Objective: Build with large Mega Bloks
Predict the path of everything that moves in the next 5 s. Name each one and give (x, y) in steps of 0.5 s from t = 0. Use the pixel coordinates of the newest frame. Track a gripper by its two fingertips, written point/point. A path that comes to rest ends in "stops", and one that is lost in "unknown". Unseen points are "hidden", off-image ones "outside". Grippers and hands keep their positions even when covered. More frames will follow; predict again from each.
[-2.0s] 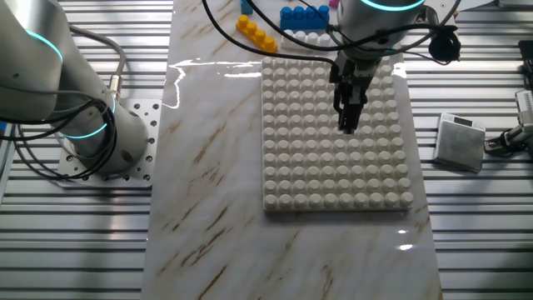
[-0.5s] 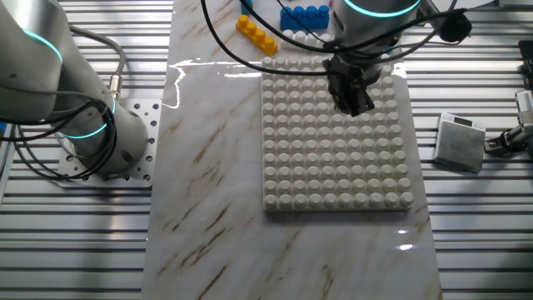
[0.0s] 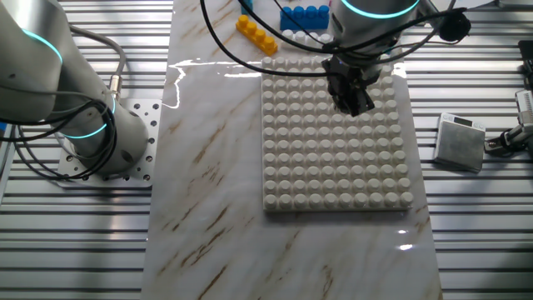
gripper: (339, 108)/(339, 108) (339, 108)/(339, 108) (339, 108)/(339, 108) (339, 108)/(339, 108) (346, 97)/(346, 97) (354, 74)/(354, 74) (355, 60)/(355, 60) (355, 62)/(355, 62) (355, 62)/(355, 62) (360, 53)/(360, 53) (367, 35)/(367, 35)

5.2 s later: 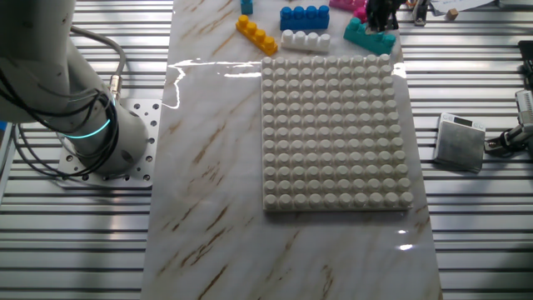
gripper: (368, 34)/(368, 34) (367, 34)/(367, 34) (368, 33)/(368, 33) (372, 30)/(372, 30) (377, 25)/(377, 30) (378, 22)/(376, 39) (378, 23)/(376, 44) (378, 27)/(376, 41) (376, 31)/(376, 39) (374, 32)/(375, 41) (375, 28)/(376, 37)

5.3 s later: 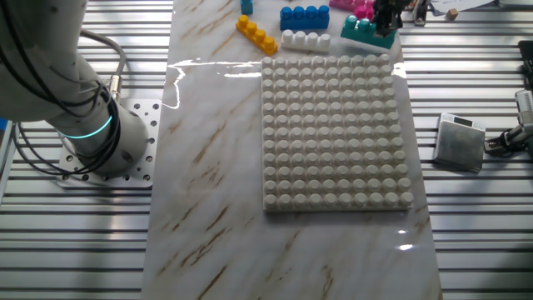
teal four-stud block: (368, 32) (365, 35) (362, 37) (361, 38) (361, 38) (361, 40) (361, 47) (357, 71) (352, 84) stops
gripper: (374, 27)/(375, 35) (370, 29)/(373, 37) (365, 31)/(369, 40) (366, 31)/(369, 40) (366, 32)/(369, 40) (366, 32)/(370, 40) (366, 42)/(370, 50) (361, 67)/(366, 76) (357, 77)/(362, 86) stops

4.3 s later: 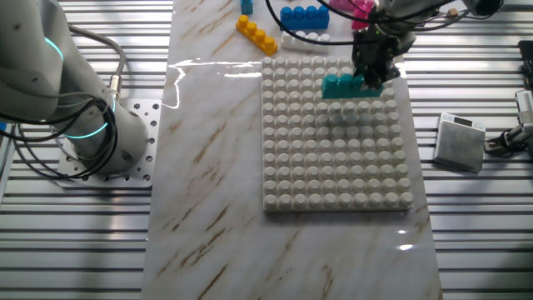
teal four-stud block: (352, 86) (352, 85) (352, 89) (352, 92) (352, 95) (350, 97) (349, 98) (349, 99) (346, 101) stops
gripper: (358, 77)/(363, 86) (358, 77)/(362, 86) (357, 79)/(362, 87) (357, 83)/(363, 92) (358, 86)/(362, 95) (356, 88)/(360, 97) (354, 89)/(359, 98) (354, 91)/(358, 100) (351, 93)/(356, 101) stops

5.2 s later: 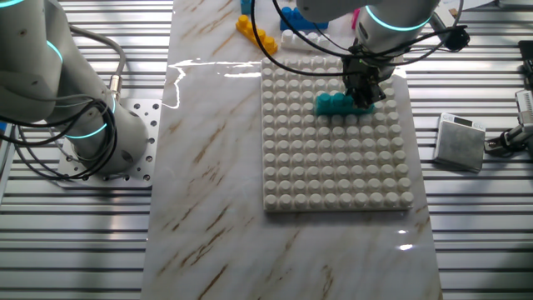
gripper: (350, 96)/(355, 105) (350, 97)/(355, 105) (350, 96)/(355, 104) (350, 96)/(355, 104) (350, 96)/(355, 104) (349, 96)/(354, 104) (349, 96)/(354, 103) (348, 92)/(356, 105) (347, 81)/(356, 94) (347, 87)/(350, 91) (344, 90)/(344, 90)

